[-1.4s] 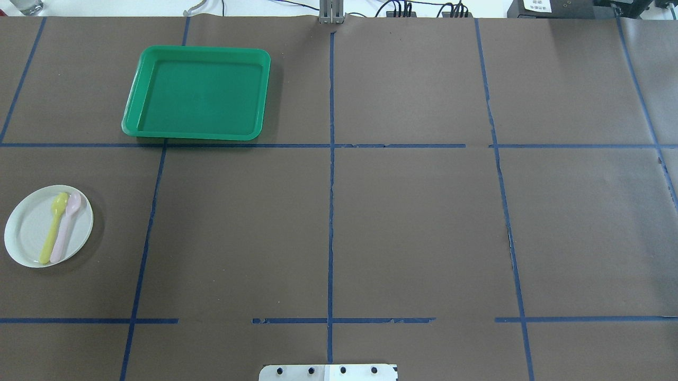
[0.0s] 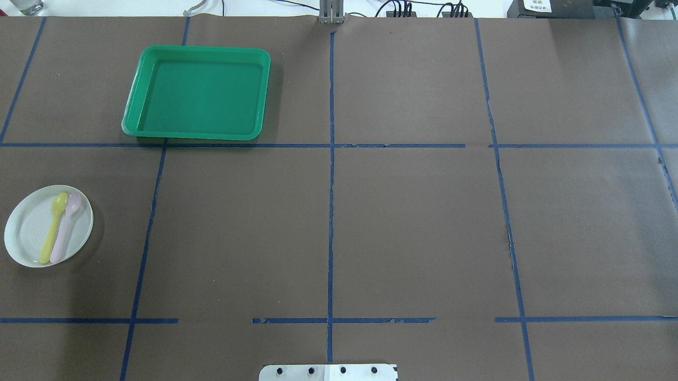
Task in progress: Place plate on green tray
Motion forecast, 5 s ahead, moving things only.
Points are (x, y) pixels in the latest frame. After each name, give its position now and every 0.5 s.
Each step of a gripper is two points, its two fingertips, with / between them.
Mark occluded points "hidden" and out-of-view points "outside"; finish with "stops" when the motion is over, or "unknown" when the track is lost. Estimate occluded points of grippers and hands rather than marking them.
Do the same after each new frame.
white plate: (49, 226) (49, 226) (49, 226) (49, 226) (49, 226) (49, 226) (51, 226) (57, 226) (76, 209) (111, 173) (157, 124)
yellow plastic spoon: (54, 225) (54, 225) (54, 225) (54, 225) (54, 225) (54, 225) (57, 225) (62, 225) (81, 209) (115, 174) (159, 125)
pink plastic spoon: (66, 226) (66, 226) (66, 226) (66, 226) (66, 226) (66, 226) (69, 226) (75, 225) (94, 209) (129, 172) (173, 121)
robot's left gripper: outside outside/(7, 211) outside/(25, 217) outside/(32, 223) (2, 228)/(33, 225) (6, 230)/(33, 227) (11, 229)/(33, 227) (24, 228)/(25, 228) (36, 218)/(37, 218) (75, 177)/(75, 176) (127, 131)/(128, 131)

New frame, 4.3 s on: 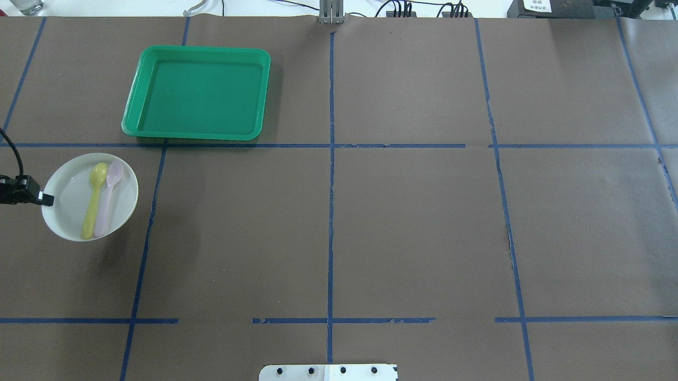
white plate: (90, 197) (140, 140) (178, 100) (181, 73) (180, 69) (184, 77) (186, 85) stops
yellow plastic spoon: (94, 198) (143, 141) (179, 101) (183, 74) (182, 70) (183, 79) (184, 87) stops
pink plastic spoon: (108, 197) (158, 138) (193, 98) (196, 72) (195, 67) (198, 75) (200, 83) stops
robot's left gripper: (53, 200)/(54, 200) (105, 150)/(105, 149) (141, 110)/(142, 110) (142, 80)/(143, 80) (144, 77)/(145, 77) (134, 89)/(154, 82) (92, 90)/(124, 79) (12, 101)/(43, 93) outside outside outside

